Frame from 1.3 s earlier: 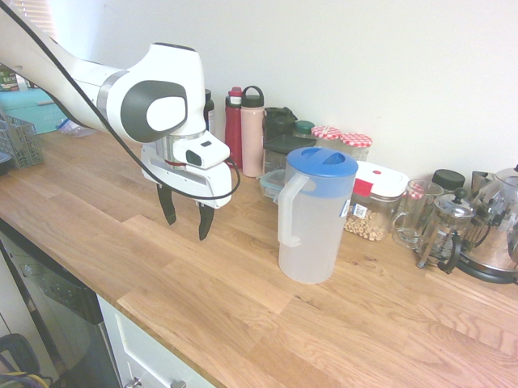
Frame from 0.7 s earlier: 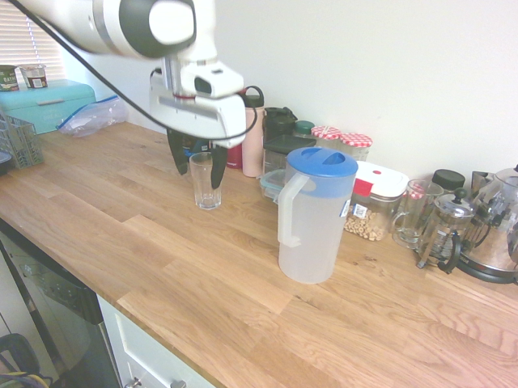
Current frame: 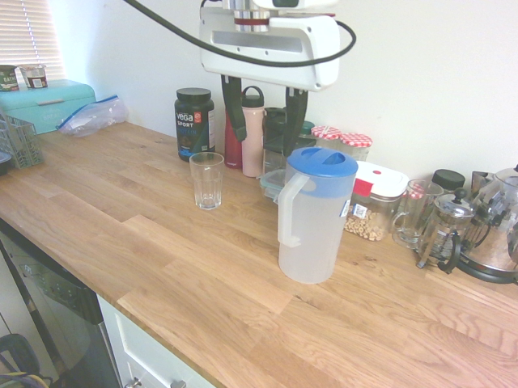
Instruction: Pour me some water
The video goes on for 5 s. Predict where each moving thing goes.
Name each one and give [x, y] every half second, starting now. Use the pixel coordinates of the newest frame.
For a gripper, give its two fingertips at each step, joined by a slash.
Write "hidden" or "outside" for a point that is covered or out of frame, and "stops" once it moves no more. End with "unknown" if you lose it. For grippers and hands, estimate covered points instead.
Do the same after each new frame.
translucent pitcher with blue lid: [314, 214] [314, 214] [314, 214] [315, 215] [316, 212] [315, 200] [292, 161] [246, 139] [223, 142] [217, 148] [225, 160]
gripper: [287, 151]/[246, 137] [309, 199]/[269, 182] [316, 212]/[277, 196] [310, 212]/[287, 202] [298, 210]/[290, 206] [303, 200]/[297, 197] [281, 151]/[274, 149] [247, 134]/[240, 134] [236, 129]/[229, 130] [224, 118]/[218, 120] [233, 132]/[228, 134]

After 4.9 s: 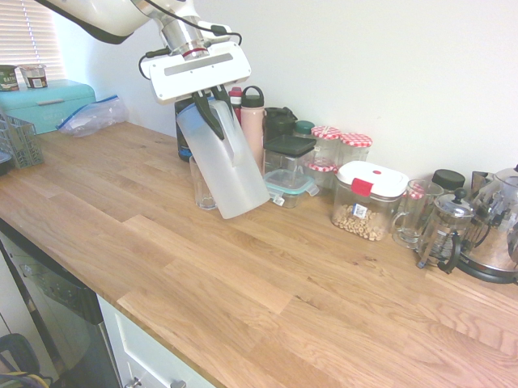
translucent pitcher with blue lid: [222, 157] [232, 167] [239, 172] [241, 174] [242, 177] [244, 174] [252, 162] [273, 152] [297, 175] [312, 195] [311, 208]
gripper: [230, 128]/[224, 130] [245, 141]/[240, 143] [251, 141]/[246, 143] [248, 145]/[243, 147] [248, 146]/[243, 148] [249, 145]/[244, 148] [258, 135]/[252, 138] [280, 123]/[273, 124] [287, 172]/[280, 171] [300, 194]/[294, 191] [285, 201]/[280, 198]

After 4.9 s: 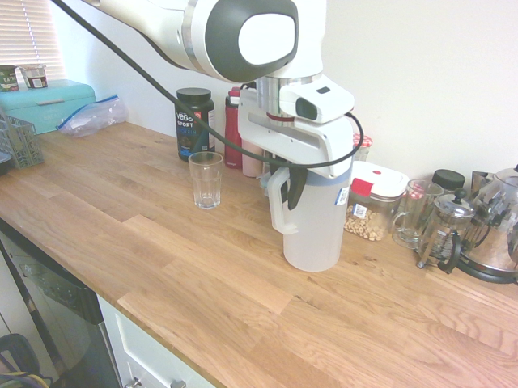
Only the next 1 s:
translucent pitcher with blue lid: [314, 205] [302, 217] [302, 218]
gripper: [289, 200]/[284, 197] [277, 211]/[272, 208] [277, 211]/[272, 208]

